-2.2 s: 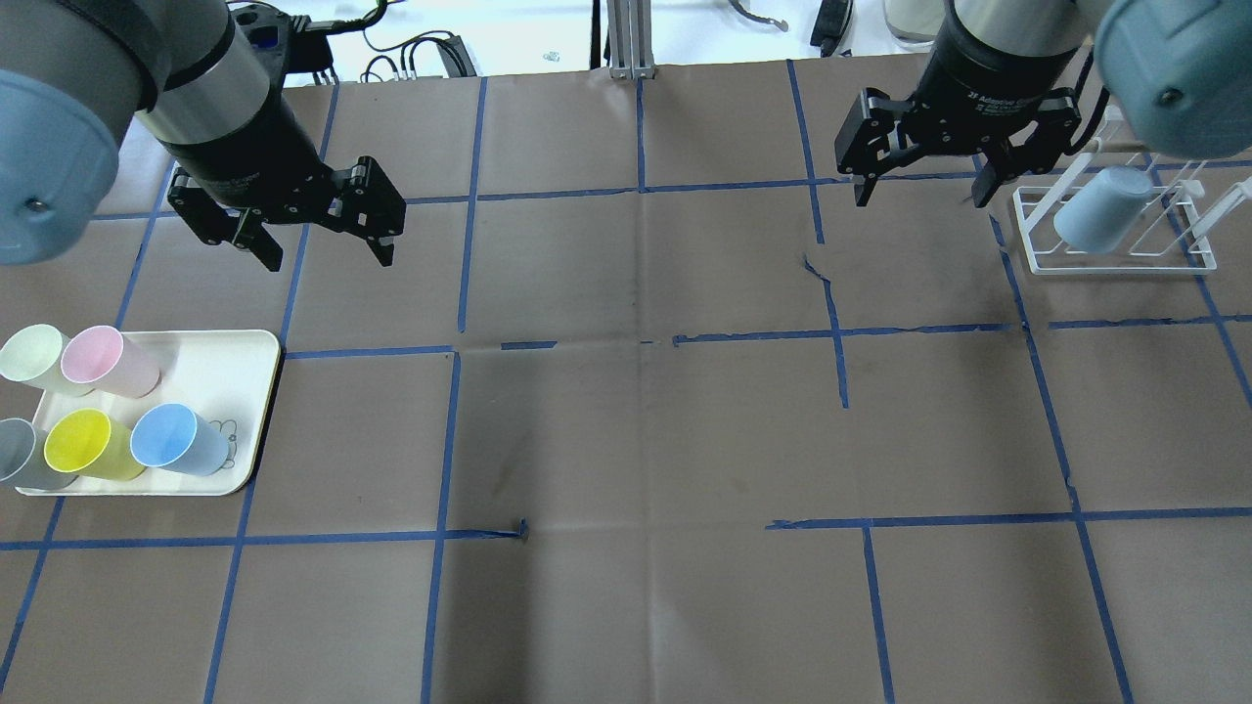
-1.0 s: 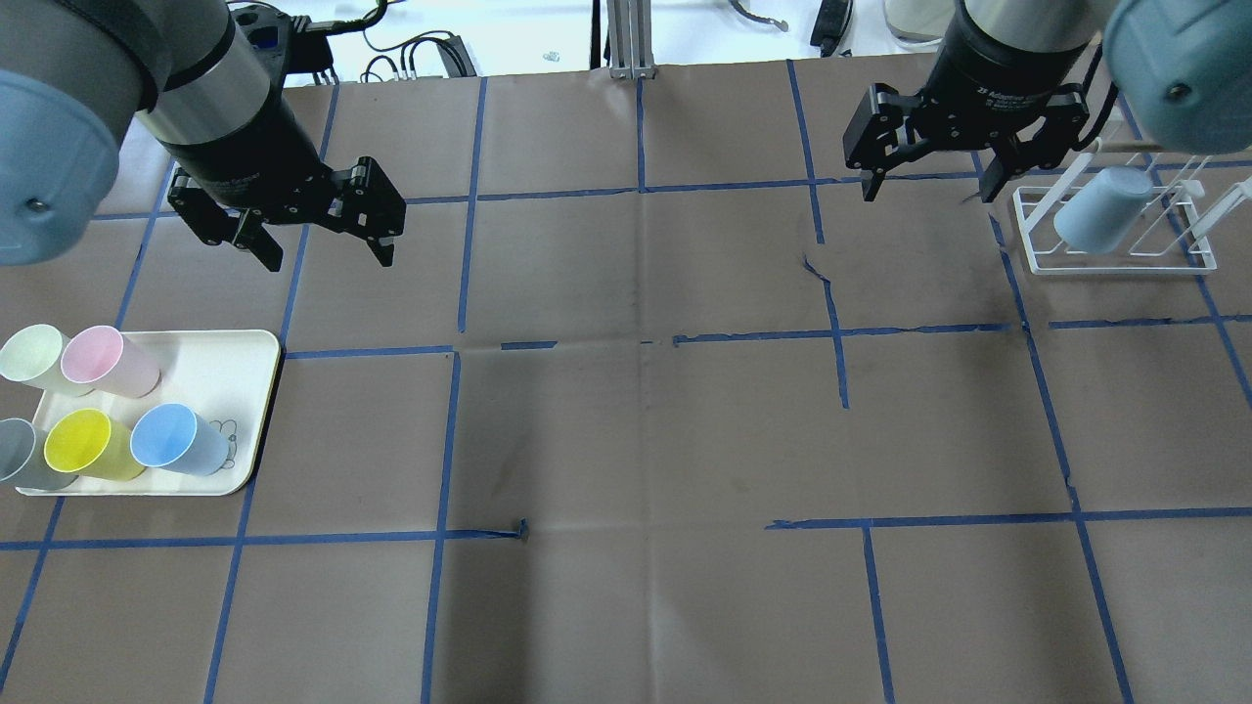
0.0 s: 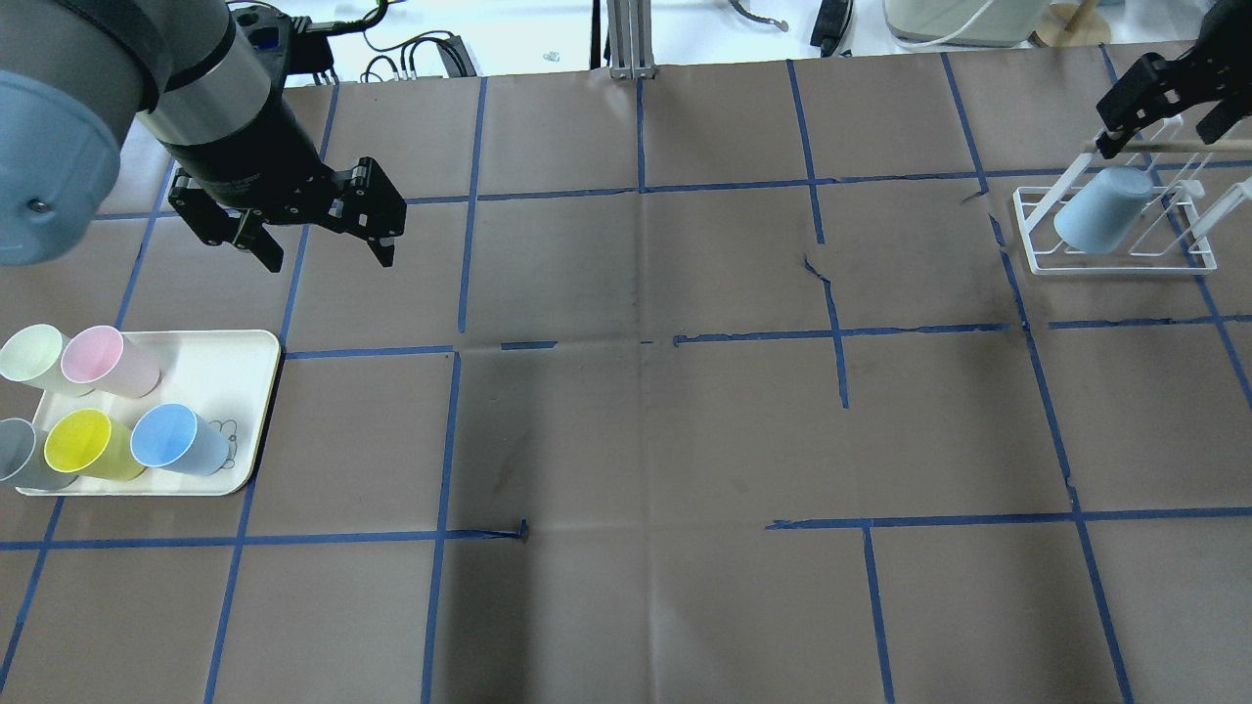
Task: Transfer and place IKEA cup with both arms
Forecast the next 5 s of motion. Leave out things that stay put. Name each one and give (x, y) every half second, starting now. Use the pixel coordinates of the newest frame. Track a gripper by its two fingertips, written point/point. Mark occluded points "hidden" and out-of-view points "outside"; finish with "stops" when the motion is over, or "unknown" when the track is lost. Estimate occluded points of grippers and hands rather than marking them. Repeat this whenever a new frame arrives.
light blue cup: (1103, 209) (1103, 209) (1103, 209) (1103, 209) (1103, 209) (1103, 209) (1103, 209) (1105, 209) (1120, 194) (1154, 154) (1086, 151)
robot's right gripper: (1108, 149)/(1201, 136) (1168, 134)/outside (1150, 152)/(1228, 137) (1116, 177)/(1188, 164) (1091, 198)/(1161, 185) (1085, 203)/(1155, 190) (1089, 195)/(1155, 181) (1091, 200)/(1142, 190) (1104, 184)/(1155, 173) (1140, 138)/(1197, 125) (1145, 106)/(1208, 91)

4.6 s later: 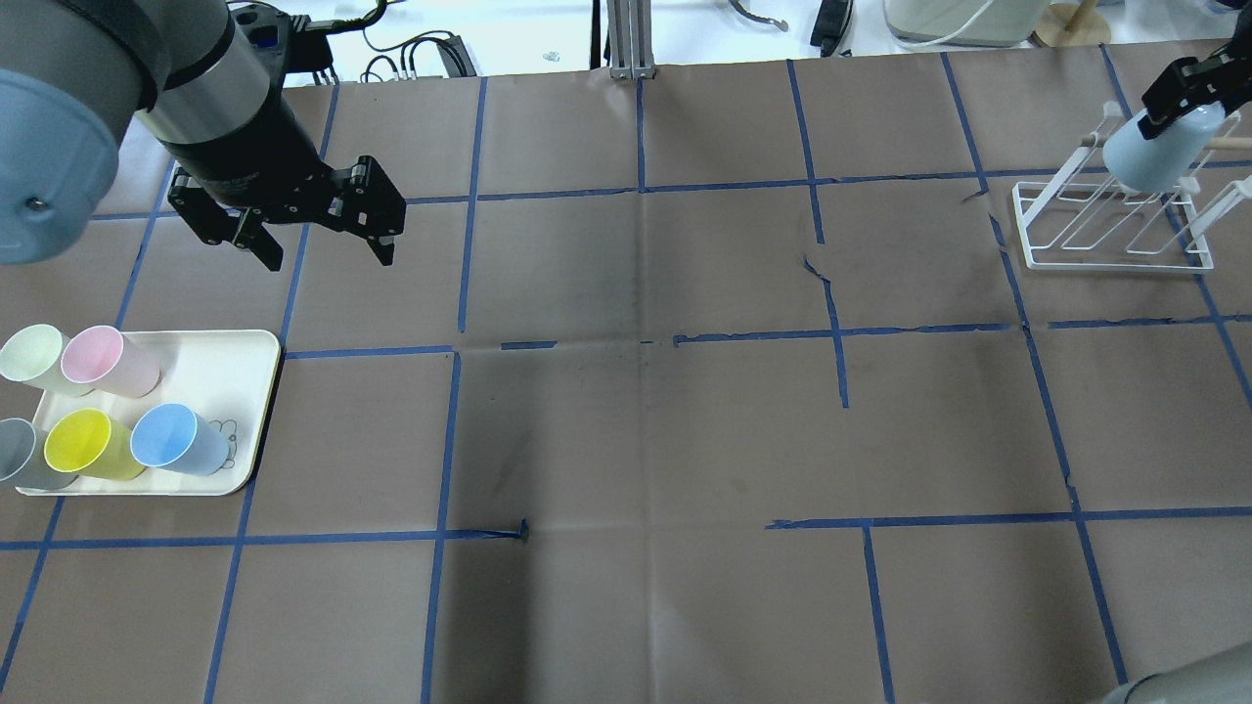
light blue cup: (1162, 145) (1063, 153) (965, 160) (879, 157) (823, 125) (744, 106) (692, 116) stops
robot's left gripper: (284, 262)/(385, 257) (302, 268)/(400, 258) (321, 272)/(415, 261) (320, 285)/(397, 267) (272, 335)/(311, 317) (327, 318)/(340, 282) (424, 250)/(410, 184) (491, 195)/(466, 113) (524, 151)/(500, 60) (589, 145)/(571, 51) (628, 127)/(614, 43)
robot's right gripper: (1147, 130)/(1206, 116) (1128, 103)/(1192, 89) (984, 126)/(1036, 137) (884, 124)/(914, 168) (845, 69)/(858, 129) (754, 56)/(762, 118) (709, 72)/(718, 134) stops

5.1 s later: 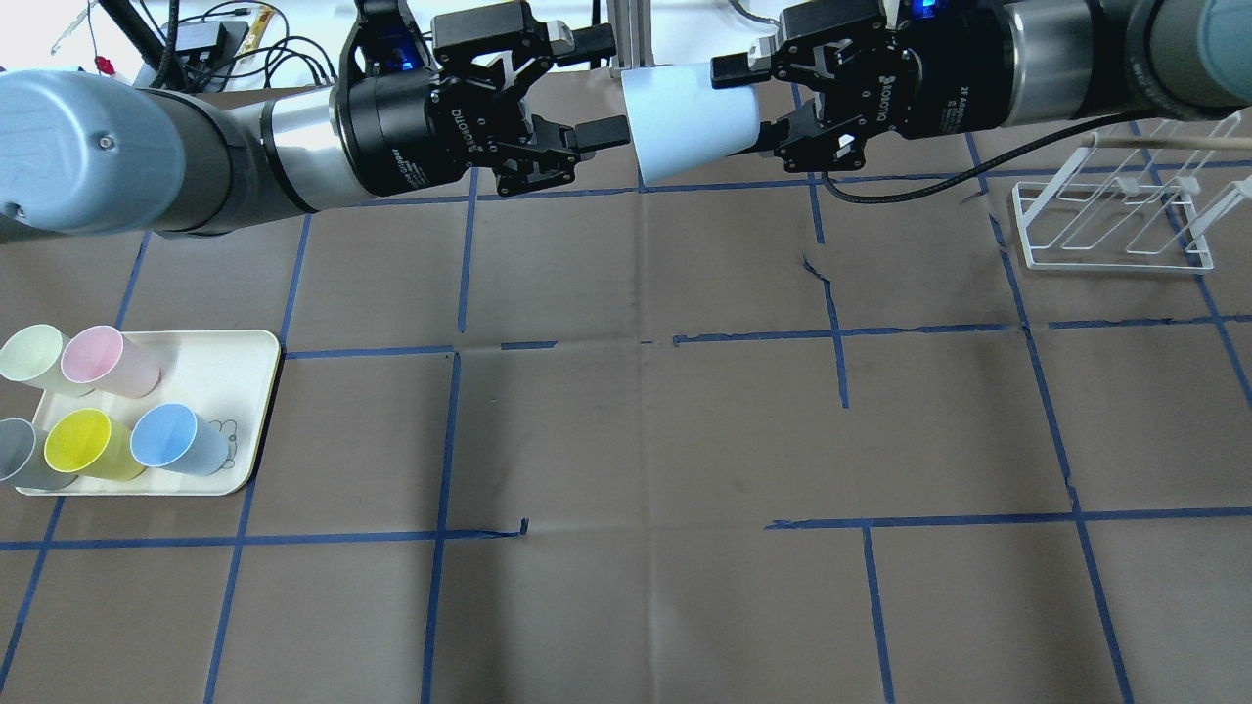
light blue cup: (689, 119) (688, 120) (687, 121) (684, 126) (675, 145) (666, 164) (543, 219) (404, 280) (279, 334) (248, 345) (217, 357)
robot's left gripper: (631, 125)/(619, 43) (650, 134)/(642, 62) (661, 115)/(660, 98) (660, 103)/(659, 99) (660, 100)/(659, 97) (646, 132)/(646, 129) (539, 233)/(540, 231) (400, 304)/(401, 303) (280, 317)/(283, 317) (206, 329)/(208, 329) (199, 351)/(201, 351)
robot's right gripper: (707, 74)/(715, 137) (706, 75)/(714, 138) (706, 75)/(714, 138) (706, 74)/(714, 137) (721, 51)/(731, 144) (811, 38)/(815, 130) (905, 49)/(938, 130) (909, 103)/(988, 154) (863, 155)/(966, 172) (850, 162)/(956, 170) (846, 163)/(950, 170)

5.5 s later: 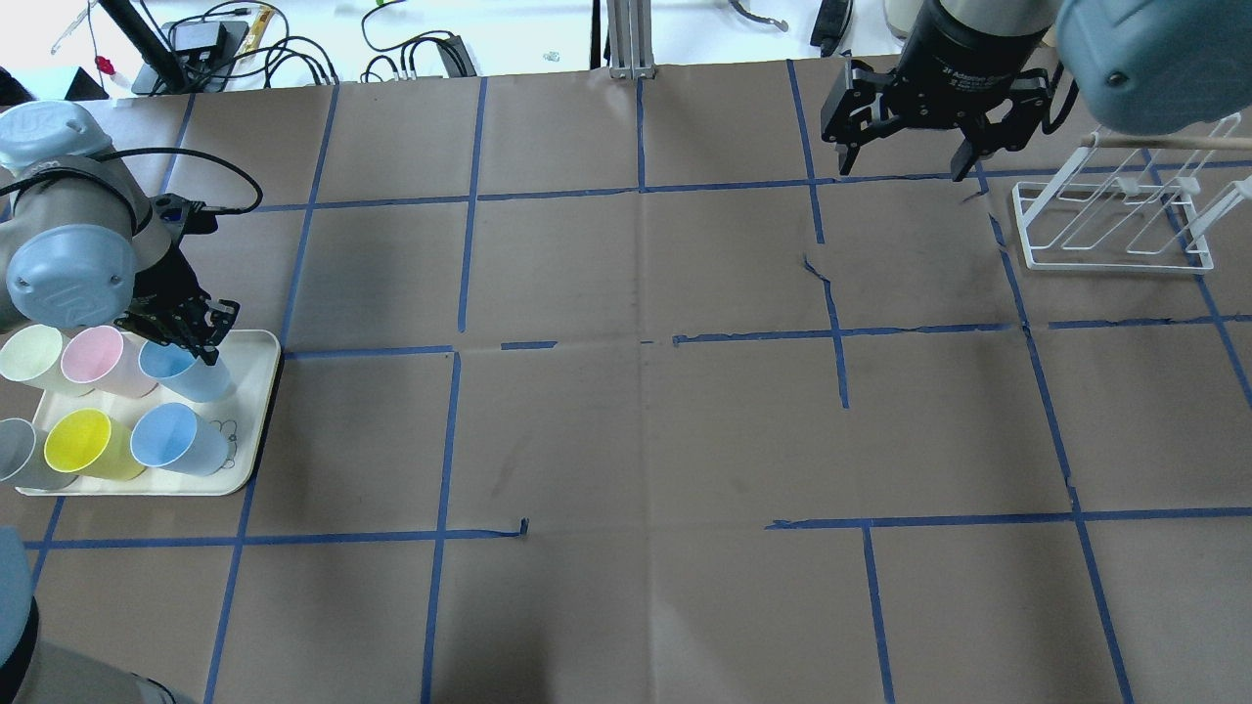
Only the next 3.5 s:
robot's left gripper: (207, 358)/(209, 358) (212, 355)/(219, 355) (174, 339)/(234, 339) (144, 298)/(227, 300) (212, 239)/(307, 240) (288, 256)/(390, 262) (269, 299)/(371, 300) (267, 288)/(367, 286)

